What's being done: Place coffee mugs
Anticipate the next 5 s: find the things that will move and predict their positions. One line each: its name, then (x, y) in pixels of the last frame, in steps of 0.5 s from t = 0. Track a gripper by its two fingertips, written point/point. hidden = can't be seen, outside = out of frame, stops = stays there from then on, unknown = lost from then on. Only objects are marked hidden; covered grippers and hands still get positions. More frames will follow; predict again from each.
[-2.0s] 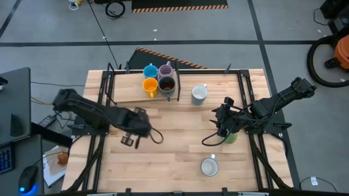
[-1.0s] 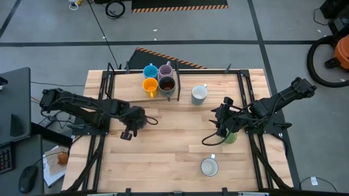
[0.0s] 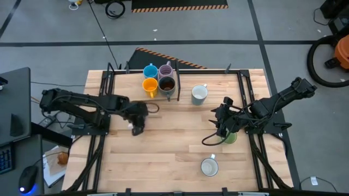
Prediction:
robot's left gripper: (144, 120)/(145, 124) (145, 119)/(148, 122) (135, 133)/(135, 137) (129, 132)/(130, 136) (129, 126)/(130, 130) (127, 117)/(129, 121) (123, 120)/(125, 124) (135, 120)/(137, 123) (141, 120)/(144, 123) (143, 119)/(145, 121) (143, 122)/(143, 123)

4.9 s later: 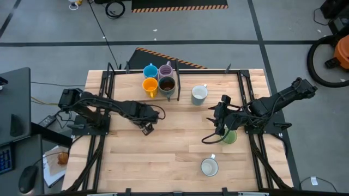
robot's left gripper: (143, 121)/(144, 122) (131, 123)/(131, 124) (130, 103)/(130, 103) (132, 89)/(131, 89) (135, 77)/(135, 78) (135, 78)/(135, 78) (135, 78)/(135, 78) (135, 79)/(135, 79) (137, 78)/(137, 81) (138, 77)/(138, 82) (137, 75)/(137, 79)

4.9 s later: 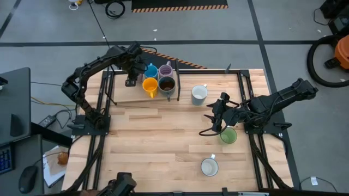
robot's left gripper: (138, 75)/(137, 80) (136, 70)/(136, 75) (143, 73)/(144, 78) (155, 96)/(154, 101) (158, 112)/(157, 117) (158, 116)/(158, 122) (160, 101)/(161, 107) (159, 100)/(161, 106) (159, 104)/(161, 109) stops
robot's right gripper: (204, 115)/(207, 107) (204, 115)/(207, 107) (204, 114)/(206, 106) (204, 115)/(206, 106) (203, 116)/(205, 108) (201, 120)/(202, 112) (197, 112)/(200, 104) (198, 99)/(201, 92) (198, 99)/(201, 93) (198, 101)/(200, 94) (198, 105)/(198, 103)

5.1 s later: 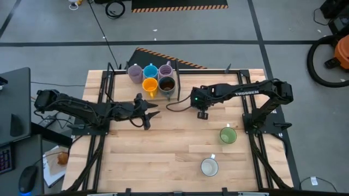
robot's left gripper: (159, 106)/(160, 111) (158, 105)/(159, 111) (152, 102)/(153, 108) (146, 101)/(147, 106) (145, 103)/(146, 108) (144, 103)/(146, 108) (144, 103)/(146, 108) (144, 105)/(146, 111) (149, 114)/(150, 119) (153, 114)/(154, 119) (159, 114)/(160, 120)
robot's right gripper: (198, 106)/(198, 105) (192, 116)/(192, 115) (177, 122)/(177, 121) (165, 126)/(165, 125) (167, 125)/(166, 124) (170, 127)/(169, 126) (169, 127)/(167, 124) (169, 124)/(166, 118) (177, 116)/(176, 109) (185, 116)/(185, 109) (192, 116)/(193, 109)

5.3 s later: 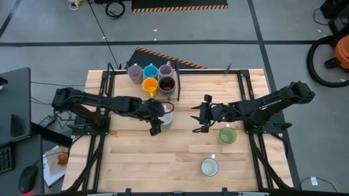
white mug: (165, 118) (165, 118) (165, 117) (165, 117) (165, 117) (153, 114) (142, 111) (131, 108) hidden hidden (122, 77)
robot's left gripper: (163, 116)/(164, 122) (167, 118)/(168, 124) (170, 120)/(171, 126) (170, 120)/(171, 126) (167, 122)/(168, 126) (157, 126)/(157, 127) (147, 127)/(146, 127) (131, 118)/(131, 119) (128, 99)/(128, 100) (126, 89)/(126, 90) (125, 88)/(125, 88)

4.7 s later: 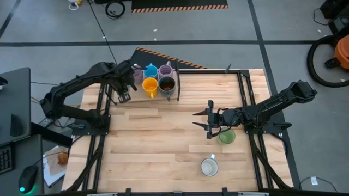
robot's left gripper: (125, 89)/(125, 90) (125, 85)/(125, 86) (123, 80)/(124, 81) (122, 77)/(123, 78) (123, 77)/(124, 77) (124, 76)/(124, 77) (123, 75)/(124, 76) (124, 75)/(125, 76) stops

